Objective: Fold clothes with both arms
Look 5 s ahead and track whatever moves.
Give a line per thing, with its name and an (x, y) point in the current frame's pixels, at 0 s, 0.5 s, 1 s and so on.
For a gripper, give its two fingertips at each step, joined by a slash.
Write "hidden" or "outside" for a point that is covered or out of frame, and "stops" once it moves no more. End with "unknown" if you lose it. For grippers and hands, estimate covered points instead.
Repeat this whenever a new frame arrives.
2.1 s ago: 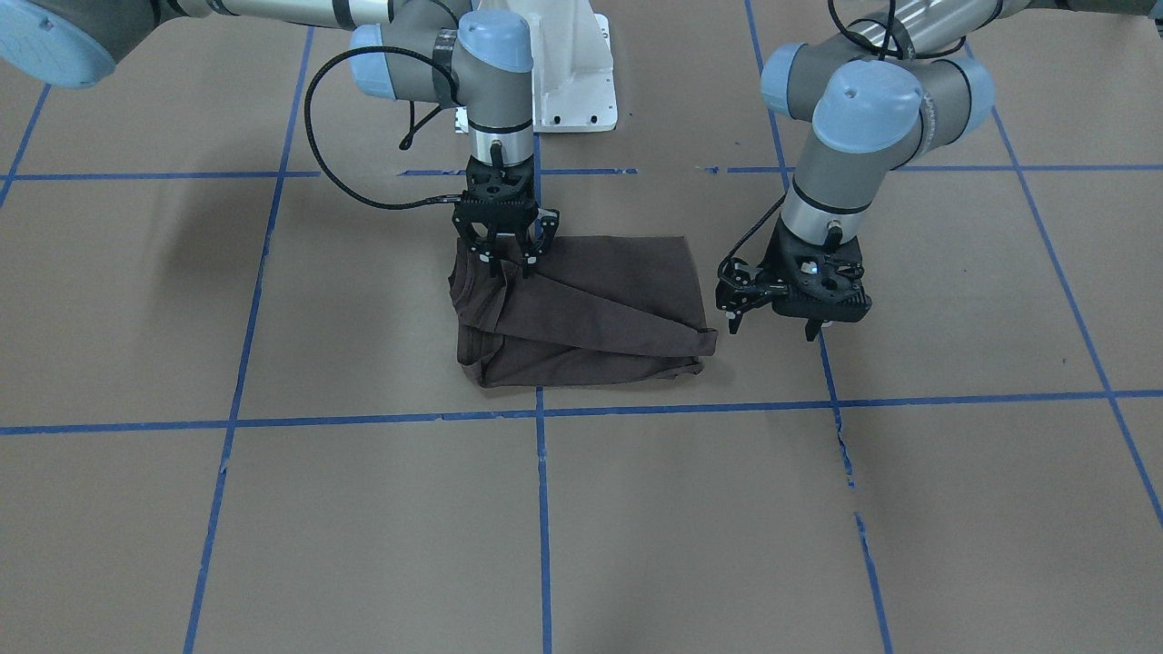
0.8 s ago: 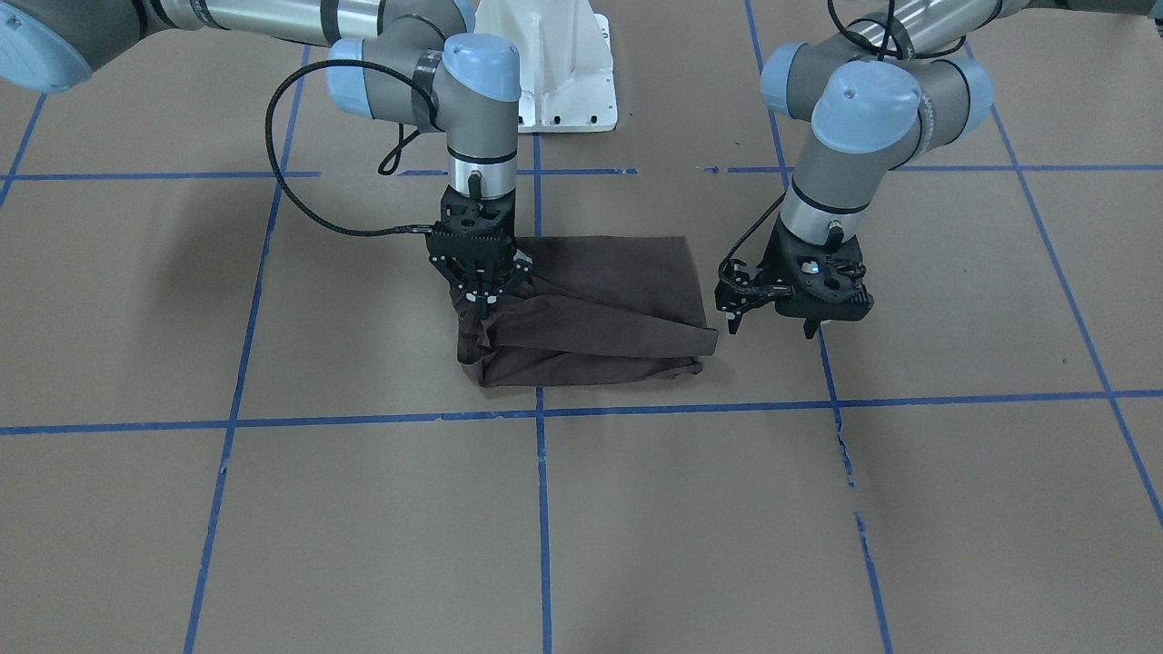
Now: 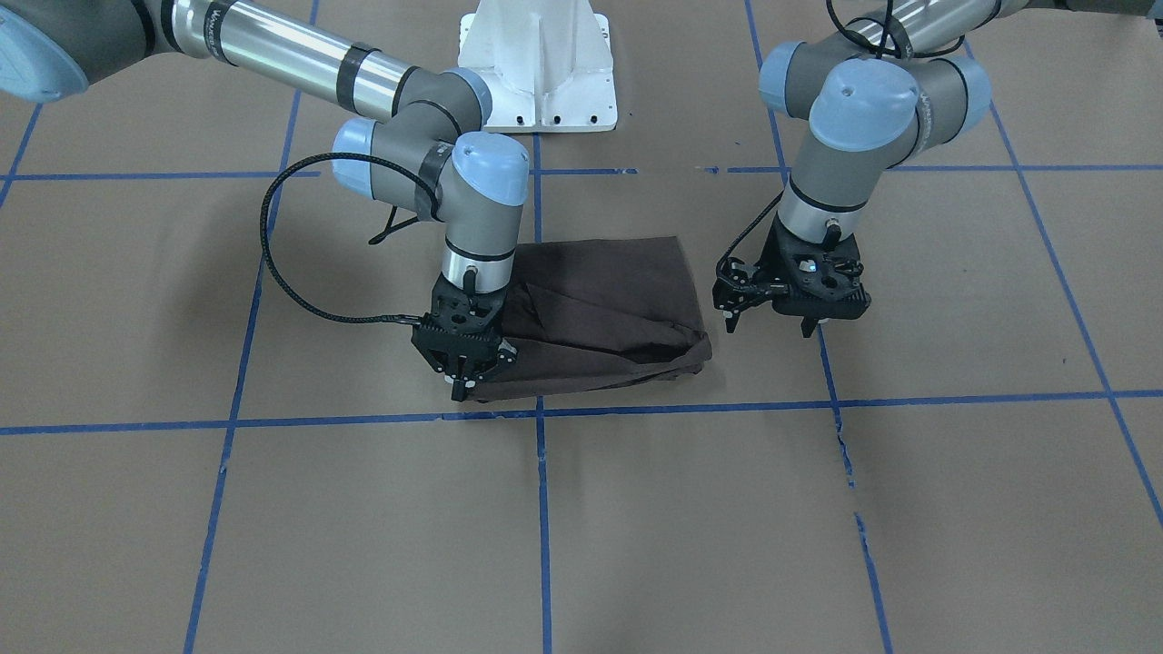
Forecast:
robot's right gripper: (460, 397)/(459, 397) (488, 405)/(447, 398) (537, 368)/(467, 363) (564, 320)/(500, 319) (543, 298)/(509, 299) (540, 281)/(510, 281) (540, 278)/(511, 279) (535, 281)/(513, 281) stops

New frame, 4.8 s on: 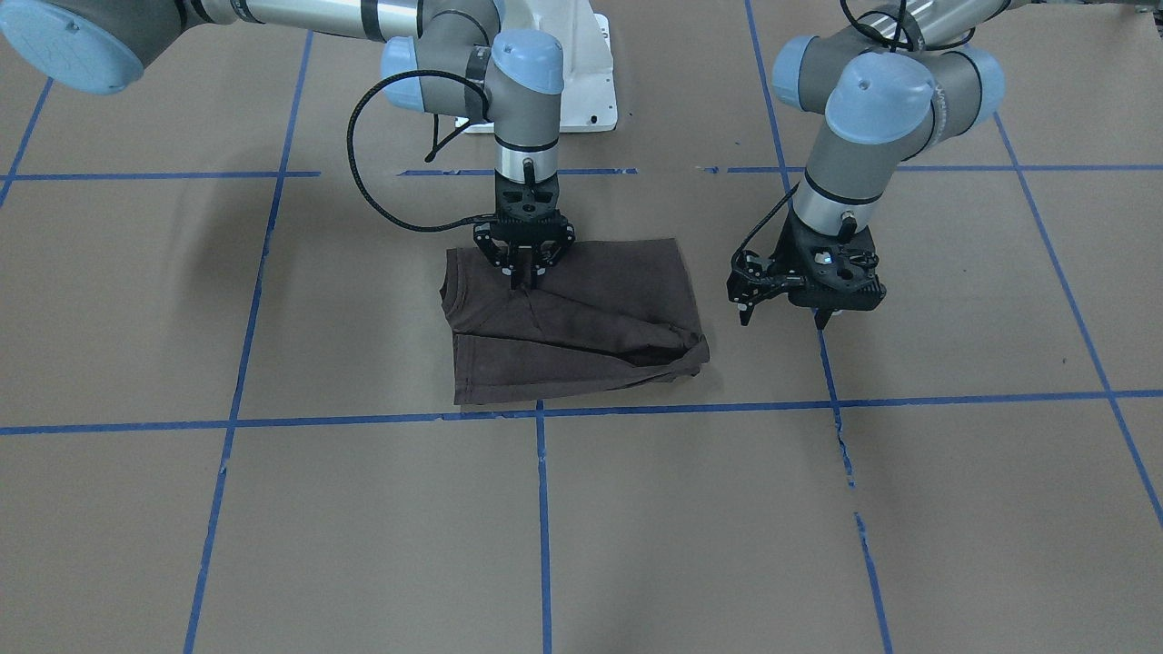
robot's right gripper: (533, 286)/(515, 287) (534, 287)/(514, 287) (526, 287)/(523, 287) (527, 290)/(527, 290) (517, 316)/(517, 316) (545, 292)/(523, 292) (555, 283)/(523, 282) (547, 290)/(520, 290) (542, 294)/(515, 293) (530, 294)/(530, 294) (525, 311)/(525, 311)

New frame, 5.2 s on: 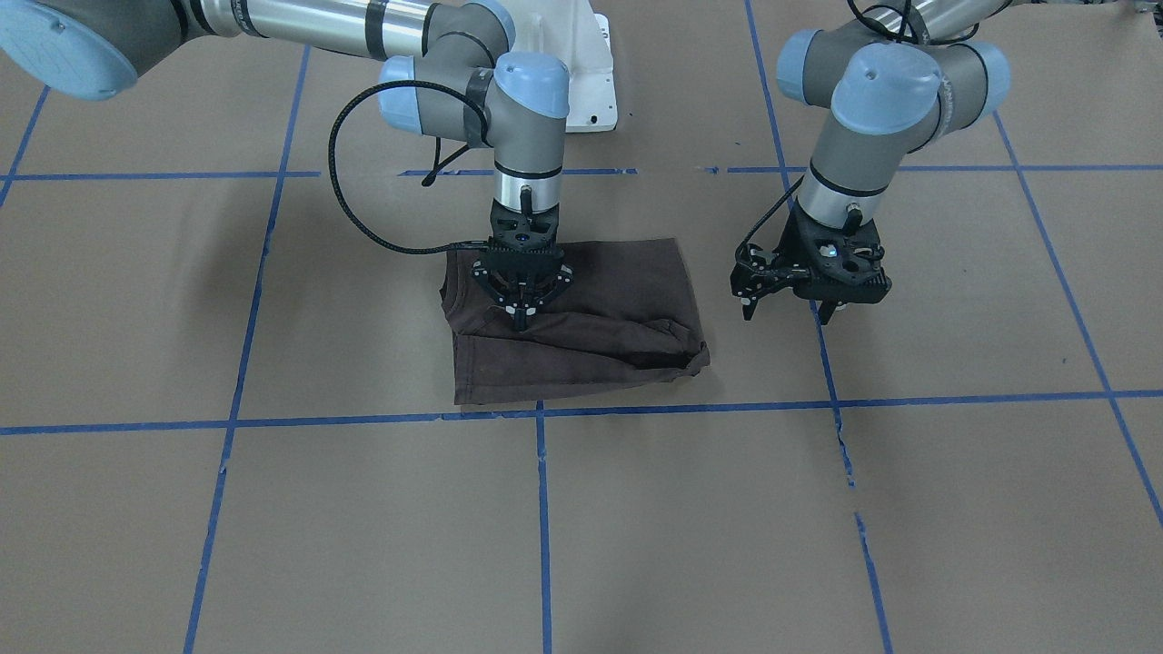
dark brown shirt: (572, 322) (570, 331) (568, 340) (565, 349) stops
robot's left gripper: (818, 321)/(750, 316) (818, 321)/(750, 316) (818, 321)/(749, 317) (810, 320)/(742, 314) (843, 285)/(769, 276) (1094, 254)/(1001, 239) outside outside outside stops
robot's right gripper: (521, 328)/(521, 328) (528, 397)/(528, 397) (513, 440)/(513, 440) (530, 445)/(476, 442) (368, 377)/(284, 387) (79, 306)/outside outside outside stops

